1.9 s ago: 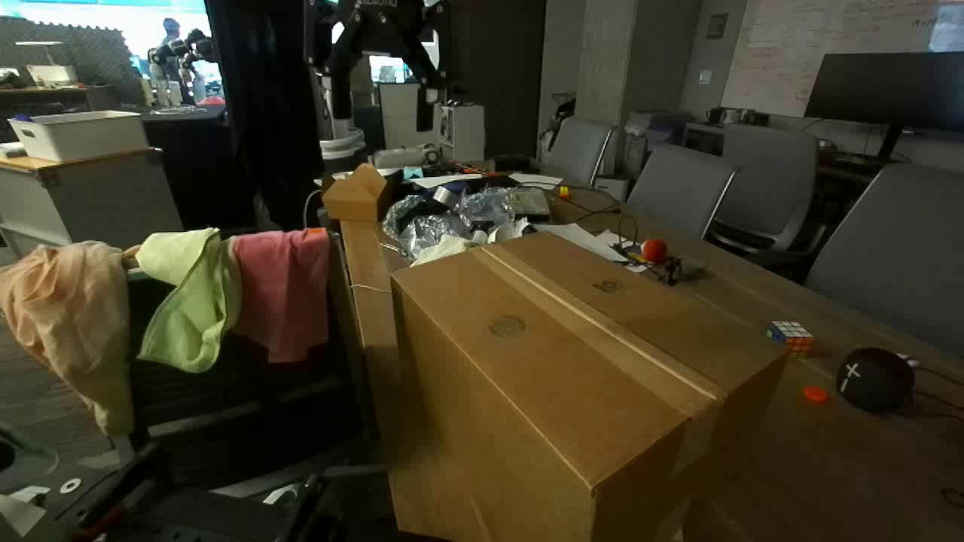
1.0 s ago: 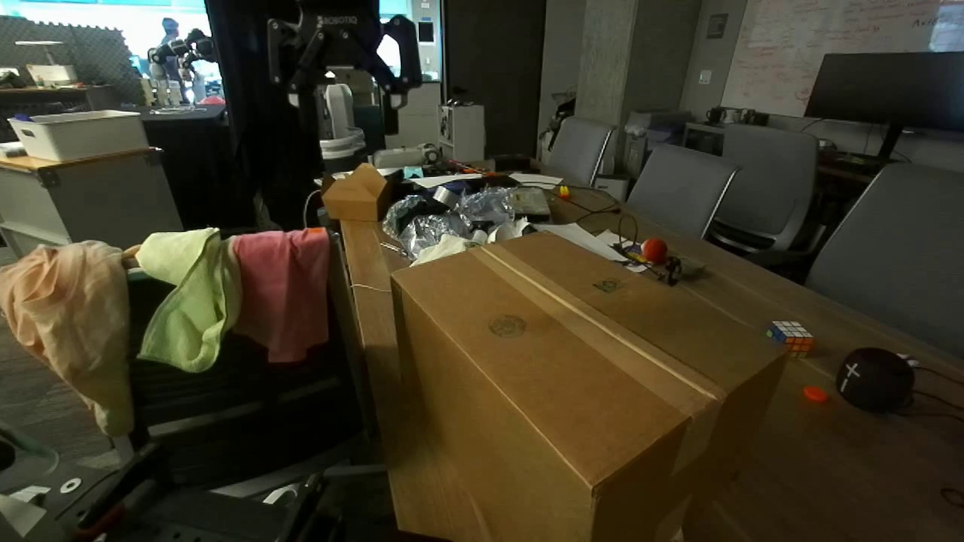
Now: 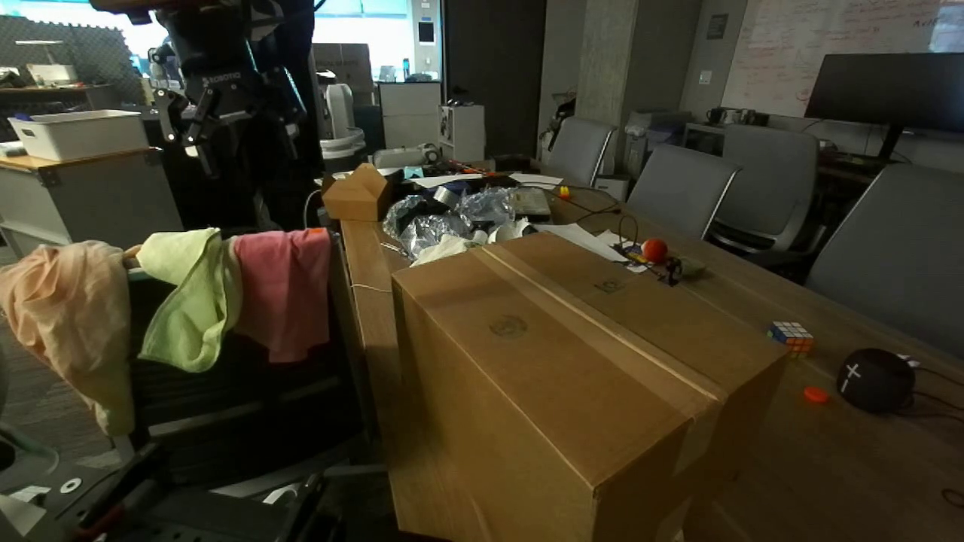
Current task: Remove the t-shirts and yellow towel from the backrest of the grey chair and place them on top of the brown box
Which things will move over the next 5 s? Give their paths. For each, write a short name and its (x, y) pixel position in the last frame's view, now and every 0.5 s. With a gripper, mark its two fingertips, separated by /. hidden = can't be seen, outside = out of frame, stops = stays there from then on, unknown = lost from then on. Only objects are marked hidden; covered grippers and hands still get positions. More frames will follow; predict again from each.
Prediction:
pink t-shirt: (282, 289) (282, 289) (282, 289) (282, 289) (282, 290) (282, 291) (284, 288) (287, 283) (293, 248) (304, 201) (330, 157)
gripper: (290, 160)/(217, 177) (275, 172)/(202, 176) (288, 194)/(219, 198) (284, 218)/(219, 224) (289, 230)/(227, 235) (294, 238)/(233, 242) (286, 239)/(257, 242) (284, 236)/(277, 237) (292, 197)/(286, 199) (294, 140)/(287, 141) (329, 98)/(322, 99)

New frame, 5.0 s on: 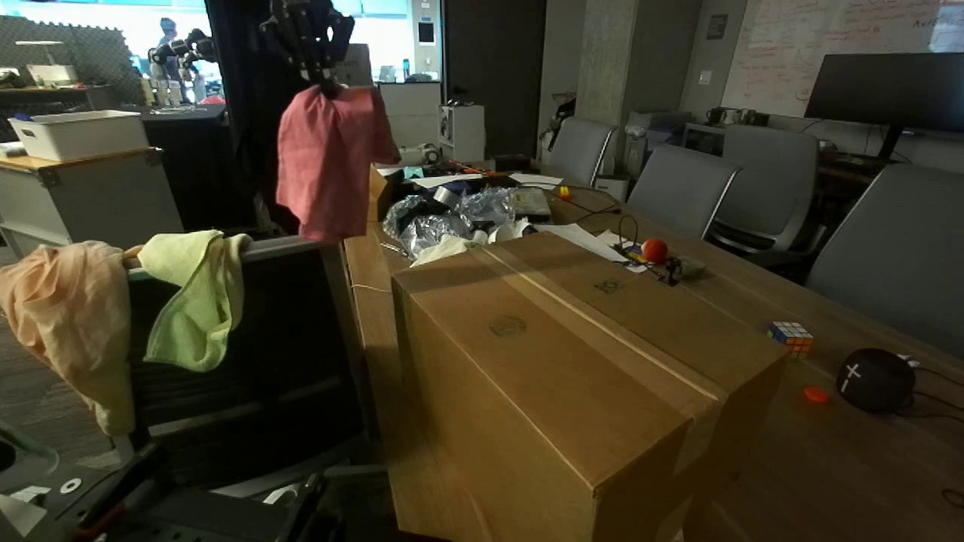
pink t-shirt: (330, 157) (402, 130) (460, 115) (526, 99) (550, 111) (539, 285) stops
gripper: (329, 98)/(322, 99) (403, 67)/(397, 66) (461, 53)/(457, 51) (516, 35)/(514, 33) (533, 21)/(531, 20) (529, 37)/(522, 36) (447, 63)/(429, 71) (346, 110)/(319, 118) (278, 169)/(236, 180) (240, 203)/(181, 219) (231, 210)/(159, 226)

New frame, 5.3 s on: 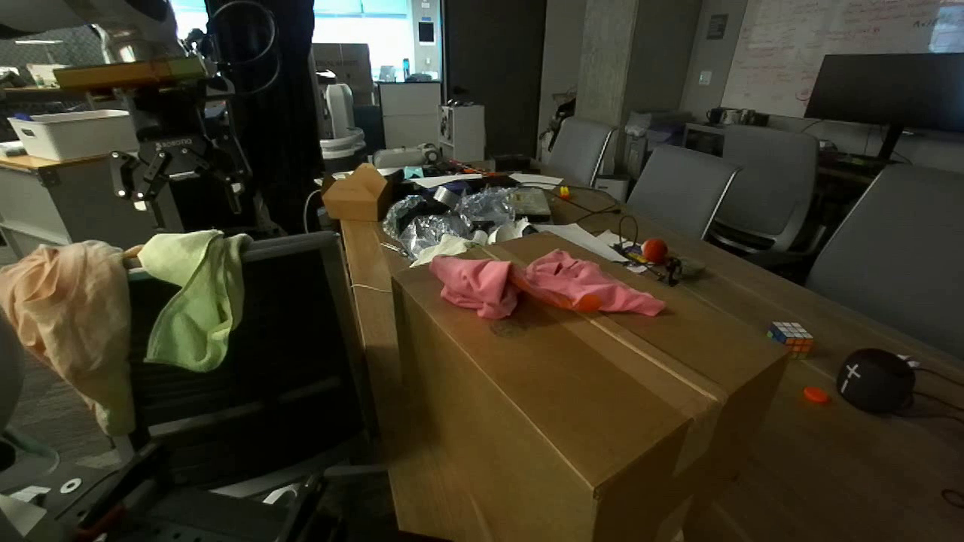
yellow towel: (194, 297) (194, 297) (195, 298) (195, 299) (202, 297) (224, 285) (267, 256) (292, 222) (361, 200) (413, 185) (447, 171)
gripper: (234, 213)/(164, 228) (257, 218)/(192, 233) (266, 226)/(204, 241) (266, 232)/(207, 246) (255, 243)/(228, 249) (263, 237)/(259, 238) (280, 190)/(277, 191) (311, 136)/(308, 137) (358, 85)/(355, 86) (418, 64)/(415, 64) (471, 49)/(469, 47)

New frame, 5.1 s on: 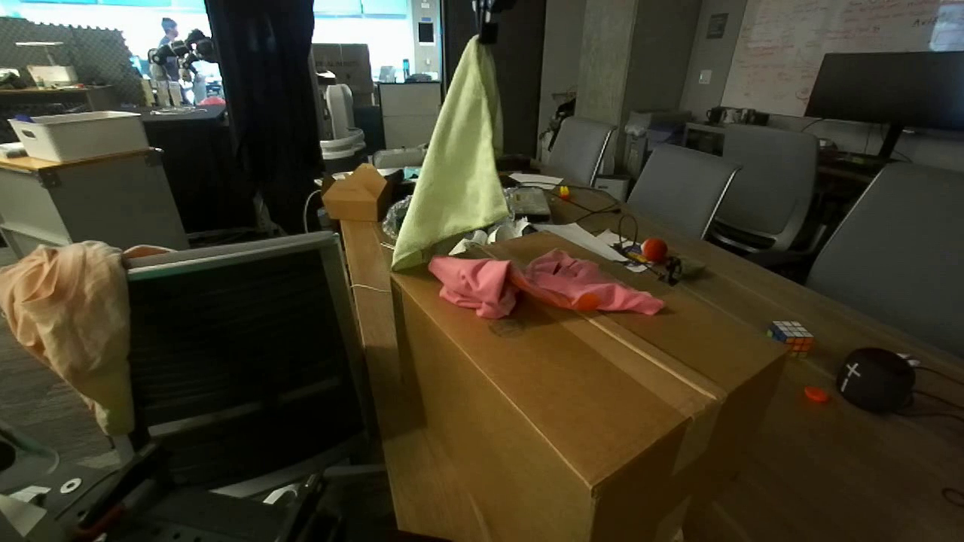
yellow towel: (456, 167) (489, 161) (519, 218) (530, 263) stops
gripper: (486, 44)/(484, 42) (533, 33)/(532, 31) (544, 29)/(540, 22) (532, 44)/(516, 29) (460, 91)/(434, 86) (371, 122)/(338, 128) (315, 143)/(270, 160) (275, 164)/(220, 182) (251, 189)/(196, 202) (235, 197)/(178, 206) (231, 213)/(174, 222)

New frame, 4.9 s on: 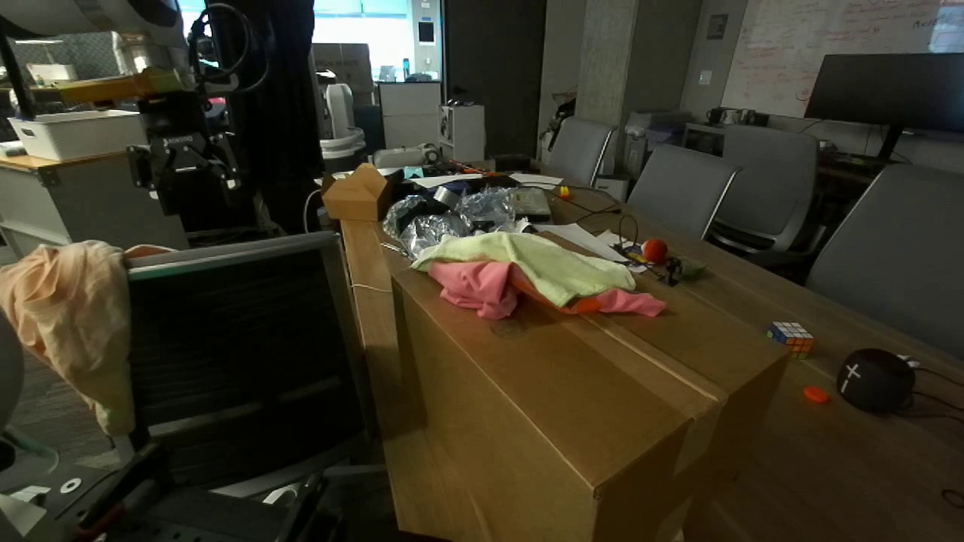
peach t-shirt: (75, 316) (75, 316) (75, 316) (75, 316) (75, 316) (75, 316) (75, 316) (75, 316) (76, 316) (76, 315) (88, 301)
gripper: (231, 207)/(174, 216) (219, 225)/(162, 234) (196, 219)/(140, 228) (196, 228)/(141, 239) (187, 242)/(130, 251) (176, 248)/(119, 256) (163, 248)/(107, 256) (149, 242)/(93, 251) (145, 249)/(88, 259) (131, 263)/(100, 268) (124, 261)/(117, 262)

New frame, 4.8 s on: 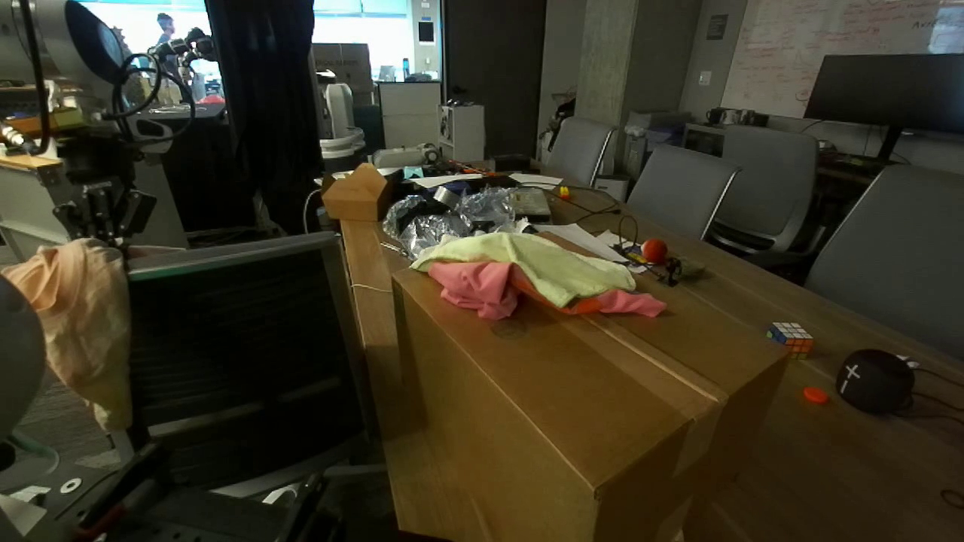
peach t-shirt: (77, 315) (105, 280) (133, 245) (182, 191) (242, 137) (309, 95) (383, 78) (469, 80) (554, 90) (640, 178) (640, 301)
gripper: (121, 265)/(110, 267) (137, 238)/(131, 239) (148, 166)/(142, 168) (181, 105)/(176, 107) (240, 50)/(236, 51) (305, 5)/(301, 5) outside outside outside outside (568, 26)/(567, 12)

